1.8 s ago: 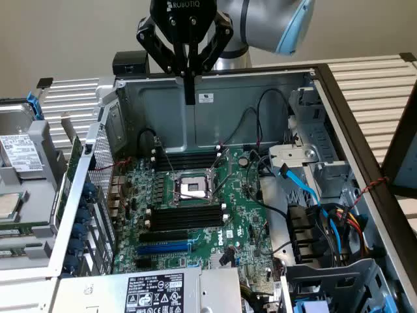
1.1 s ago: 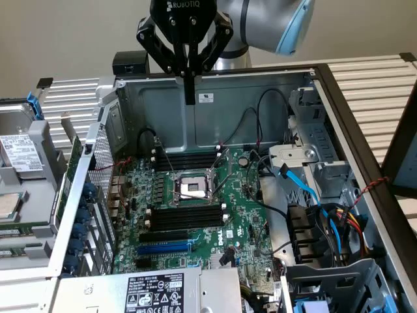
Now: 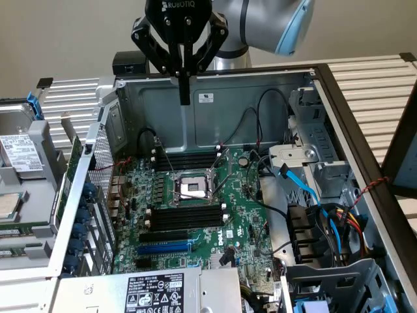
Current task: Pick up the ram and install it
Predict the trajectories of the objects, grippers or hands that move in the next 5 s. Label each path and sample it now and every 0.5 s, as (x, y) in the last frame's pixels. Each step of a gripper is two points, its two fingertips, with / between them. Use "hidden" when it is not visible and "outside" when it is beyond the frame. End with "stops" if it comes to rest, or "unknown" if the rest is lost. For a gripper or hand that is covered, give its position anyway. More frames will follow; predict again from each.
black Robotiq gripper: (183, 104)/(188, 104) (161, 105)/(179, 105) (147, 105)/(175, 104) (139, 104)/(175, 103) (134, 105)/(170, 103) (125, 106)/(161, 104) (109, 107)/(146, 107) (100, 110)/(136, 108) (94, 112)/(131, 109) stops

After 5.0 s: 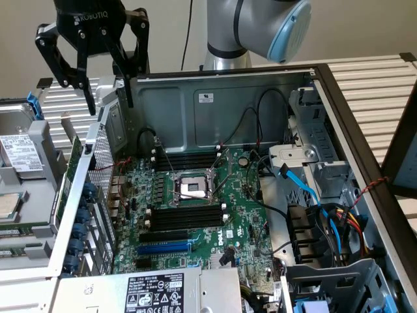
black Robotiq gripper: (93, 114)/(130, 106) (86, 114)/(124, 105) (76, 114)/(114, 105) (62, 113)/(100, 104) (47, 113)/(86, 104) (33, 112)/(71, 102) (20, 112)/(58, 103) (11, 112)/(42, 105) (6, 112)/(24, 108) (2, 112)/(10, 108) (0, 112)/(0, 109)

